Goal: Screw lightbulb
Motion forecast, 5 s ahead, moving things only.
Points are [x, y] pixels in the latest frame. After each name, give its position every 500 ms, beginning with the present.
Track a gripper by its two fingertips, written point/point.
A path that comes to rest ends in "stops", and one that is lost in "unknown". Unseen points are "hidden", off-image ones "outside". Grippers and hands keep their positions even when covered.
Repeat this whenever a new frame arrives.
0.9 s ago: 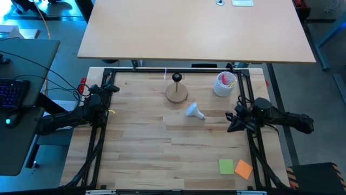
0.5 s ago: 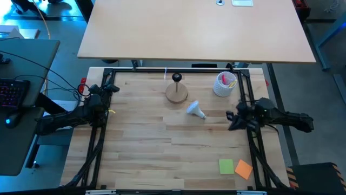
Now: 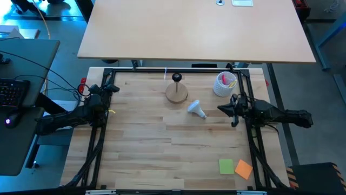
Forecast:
white lightbulb: [196, 109] [195, 110] [195, 115] [194, 121] [195, 129] [201, 136] [211, 138] [218, 132] [223, 125] [226, 119] [224, 114]
robot's left gripper: [111, 78]/[111, 78] [111, 78]/[111, 78] [111, 78]/[111, 78] [111, 78]/[111, 78] [113, 80]/[113, 80] [134, 95]/[134, 95] [136, 116]/[136, 116] [136, 120]/[136, 120] stops

